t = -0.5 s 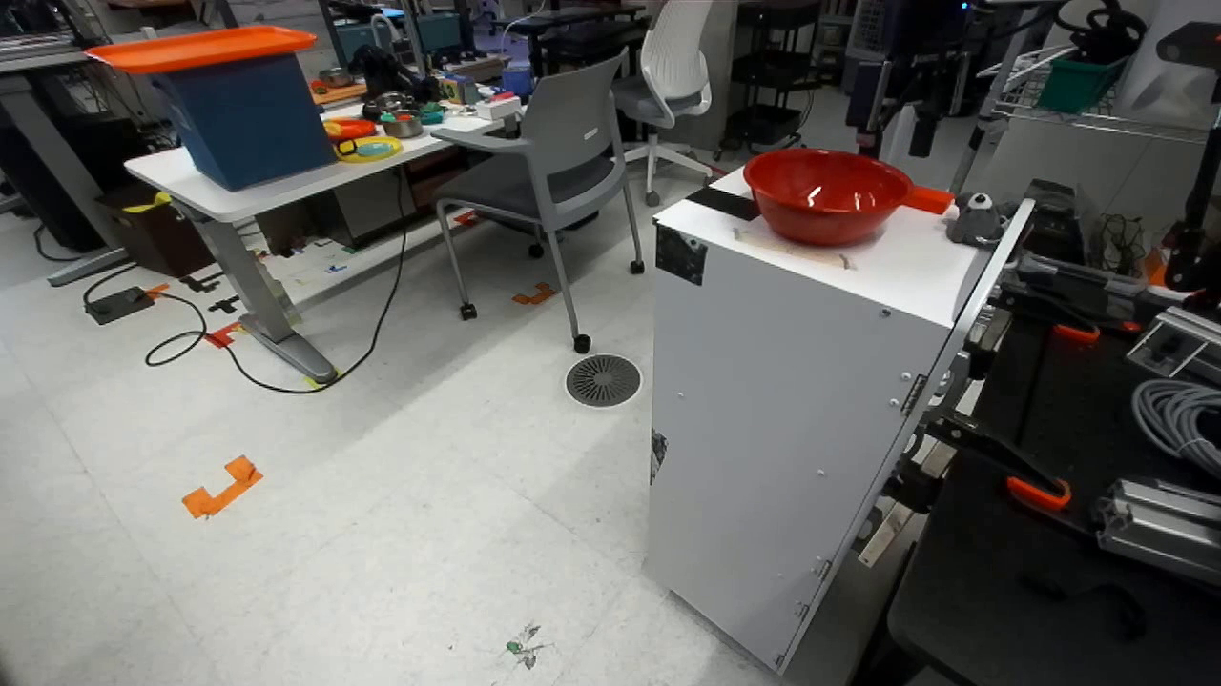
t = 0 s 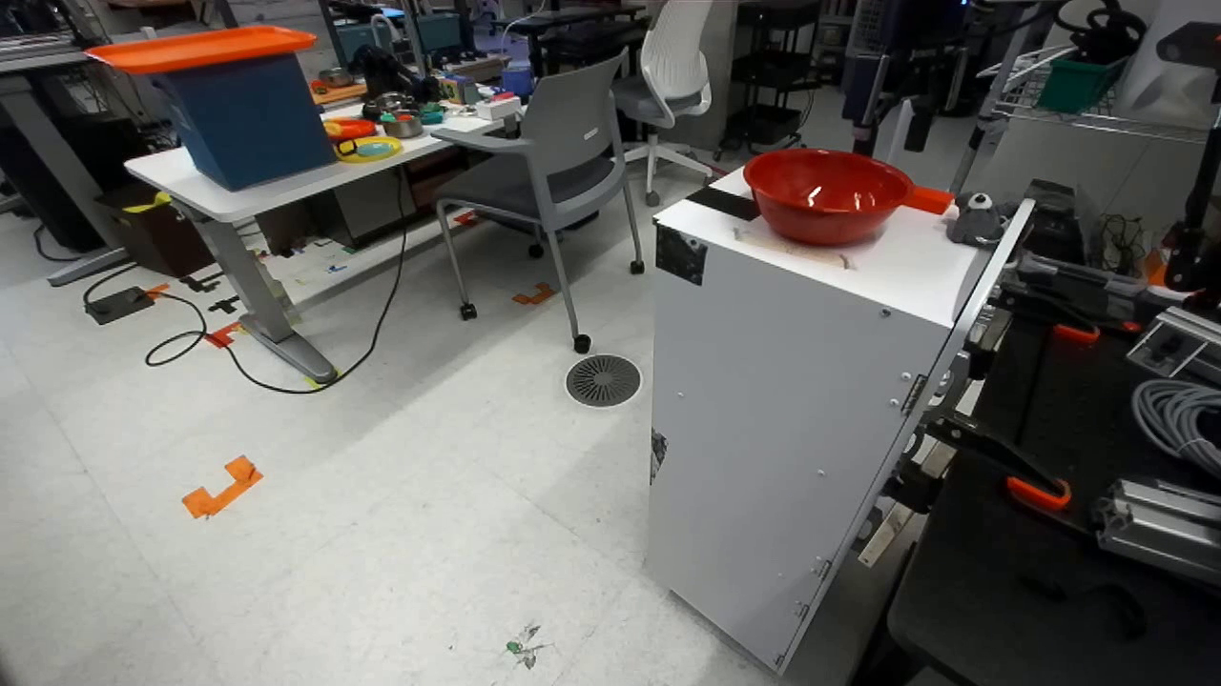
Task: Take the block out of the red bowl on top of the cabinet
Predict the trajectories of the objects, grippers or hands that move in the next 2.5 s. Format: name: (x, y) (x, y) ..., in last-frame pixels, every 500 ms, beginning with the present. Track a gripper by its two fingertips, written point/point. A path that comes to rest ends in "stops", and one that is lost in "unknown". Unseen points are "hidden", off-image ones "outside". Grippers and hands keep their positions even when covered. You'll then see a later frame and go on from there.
black robot gripper: (862, 151)/(914, 149) (877, 135)/(933, 128) (893, 127)/(951, 117) stops

